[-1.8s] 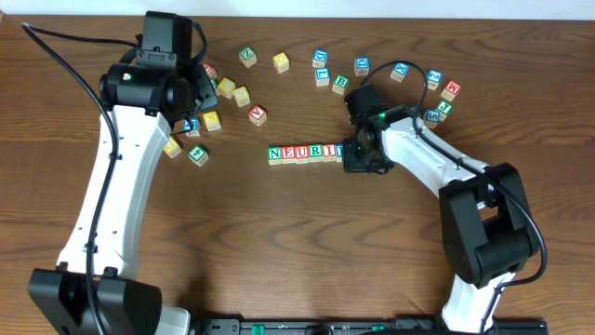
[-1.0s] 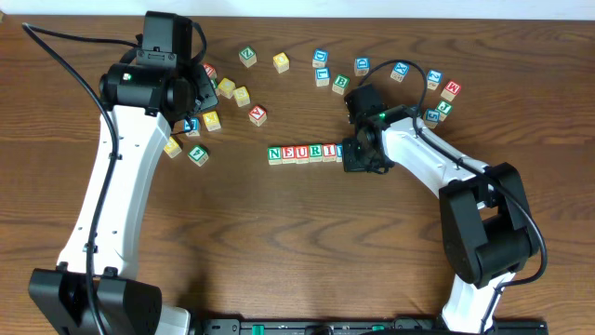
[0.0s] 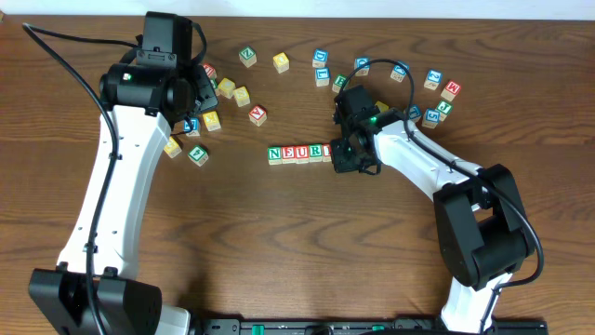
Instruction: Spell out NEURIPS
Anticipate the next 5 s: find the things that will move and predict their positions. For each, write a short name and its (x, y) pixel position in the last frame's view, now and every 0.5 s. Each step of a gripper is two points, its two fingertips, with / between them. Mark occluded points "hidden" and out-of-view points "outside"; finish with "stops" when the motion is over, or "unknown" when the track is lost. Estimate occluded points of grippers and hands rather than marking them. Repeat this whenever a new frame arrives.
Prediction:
robot's left gripper: (179, 101)/(200, 95) (179, 101)/(200, 95) (181, 111)/(201, 104) (184, 119)/(203, 111) (185, 118)/(203, 109) (184, 118)/(203, 109) (184, 118)/(203, 109) (185, 120)/(204, 111) (216, 142)/(219, 141) (235, 154)/(236, 153) (246, 163)/(247, 162)
robot's right gripper: (343, 162)/(345, 162) (344, 162)/(344, 162) (359, 124)/(360, 124) (343, 131)/(343, 131) (340, 133)/(340, 133) (340, 136)/(340, 136) (340, 140)/(340, 140) (352, 126)/(352, 126) (375, 142)/(375, 142) (373, 151)/(373, 151) (367, 151)/(367, 151)

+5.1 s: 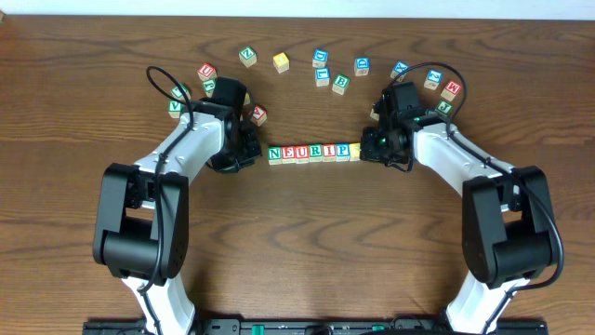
robot's left gripper: (246, 162)/(248, 162) (253, 166)/(254, 165) (258, 163)/(259, 163) (259, 159)/(261, 159) (260, 157)/(261, 157) (260, 155)/(262, 155) (261, 153)/(262, 153) (260, 153)/(261, 152) (243, 150)/(244, 149) (186, 112)/(201, 108) (122, 115)/(175, 100)
robot's right gripper: (366, 152)/(366, 152) (363, 150)/(363, 150) (361, 151)/(361, 151) (360, 153)/(360, 153) (360, 156)/(360, 156) (360, 156)/(360, 156) (360, 156)/(360, 156) (362, 156)/(362, 156) (375, 153)/(375, 153) (396, 128)/(402, 129) (418, 109)/(468, 113)

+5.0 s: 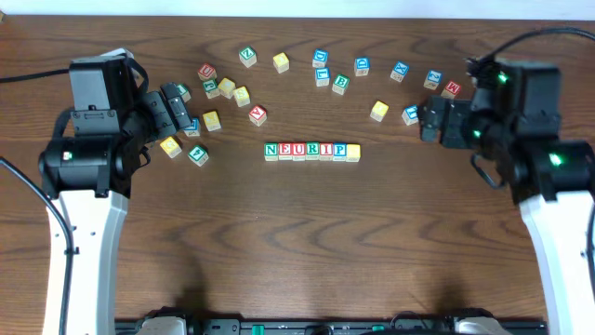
robot's left gripper: (122, 115)/(175, 100) (121, 115)/(174, 100) (121, 115)/(174, 100) (121, 115)/(174, 100) (121, 115)/(174, 100) (121, 115)/(174, 100) (121, 115)/(174, 100) (121, 115)/(174, 100) (104, 130)/(160, 113) (87, 179)/(142, 155) (114, 209)/(159, 186)
robot's right gripper: (420, 109)/(471, 113) (429, 125)/(482, 129) (433, 97)/(490, 97) (439, 144)/(497, 139) (424, 183)/(475, 177) (418, 192)/(466, 187) stops

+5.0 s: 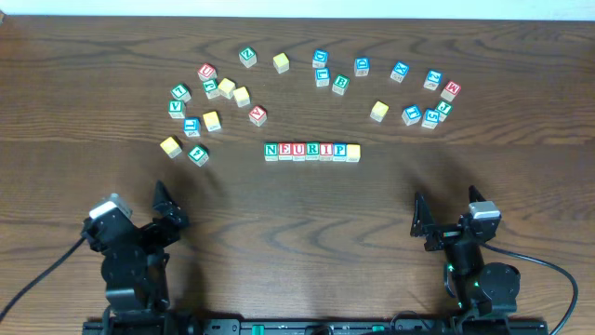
robot's left gripper: (113, 209)/(159, 185) (126, 212)/(169, 191) (129, 210)/(172, 190) (130, 205)/(173, 187) stops

